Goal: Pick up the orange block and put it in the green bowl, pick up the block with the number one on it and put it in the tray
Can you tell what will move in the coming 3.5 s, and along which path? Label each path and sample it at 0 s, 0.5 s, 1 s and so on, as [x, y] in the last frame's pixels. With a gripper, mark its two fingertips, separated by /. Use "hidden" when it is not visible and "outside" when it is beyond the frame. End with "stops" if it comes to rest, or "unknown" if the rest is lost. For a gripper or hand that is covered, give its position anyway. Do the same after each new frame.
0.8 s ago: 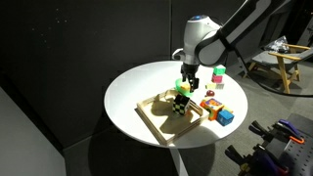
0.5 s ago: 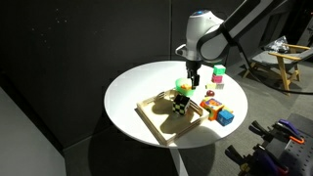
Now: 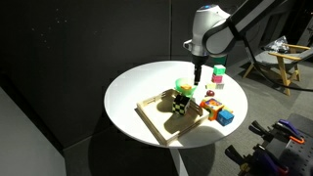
gripper: [197, 74]/[196, 84] [204, 78]/[201, 86] [205, 78]/[201, 87] [206, 81]/[201, 88] [213, 83]/[206, 90] [224, 80]/[215, 86] [233, 76]/[224, 82] [240, 72]/[230, 78]

